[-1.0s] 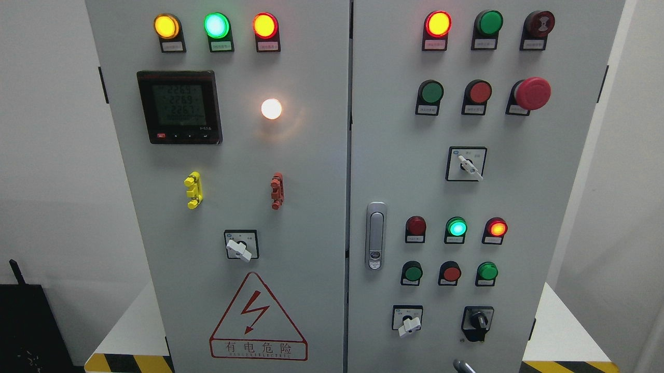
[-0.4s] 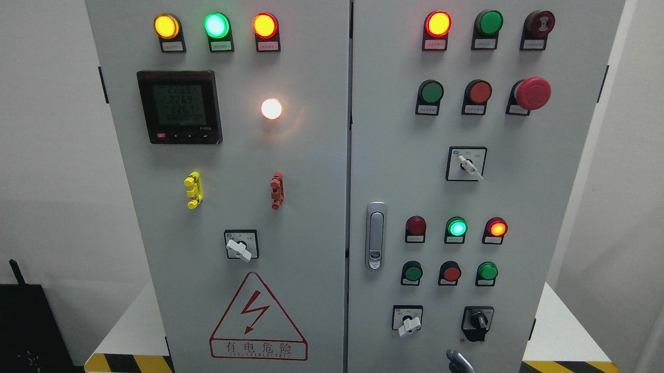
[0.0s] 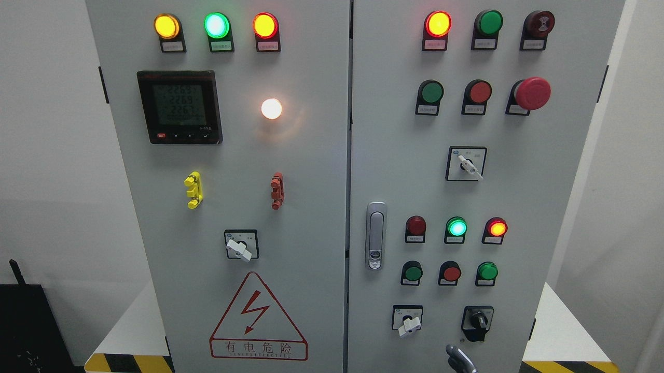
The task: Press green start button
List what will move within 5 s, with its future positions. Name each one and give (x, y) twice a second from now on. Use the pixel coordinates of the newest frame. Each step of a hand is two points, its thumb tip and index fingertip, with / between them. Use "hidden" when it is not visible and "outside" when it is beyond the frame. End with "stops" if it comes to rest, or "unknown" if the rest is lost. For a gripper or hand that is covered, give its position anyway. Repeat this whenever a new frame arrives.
five-fingered robot hand: (439, 372)/(448, 347) (437, 372)/(449, 332) (436, 372)/(452, 320) (433, 365)/(459, 303) (432, 354)/(454, 296) (420, 342)/(437, 286) (408, 332)/(421, 281) (403, 329)/(413, 278) (400, 328)/(409, 277) stops

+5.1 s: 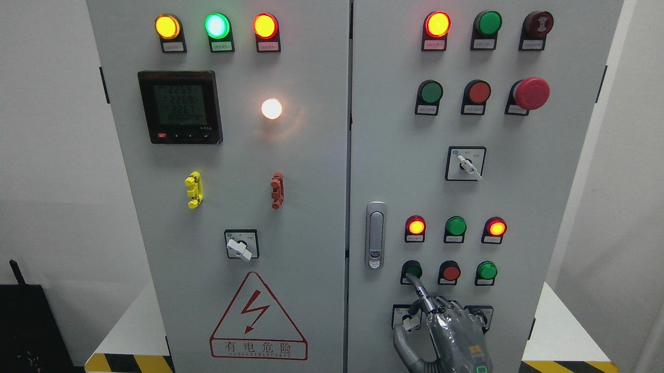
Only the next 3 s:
five-fingered robot hand: (398, 325)/(408, 275) (399, 325)/(408, 276) (410, 329)/(416, 281) (423, 336)/(432, 288) (436, 343)/(450, 295) (439, 358)/(447, 304) (442, 372)/(444, 313)

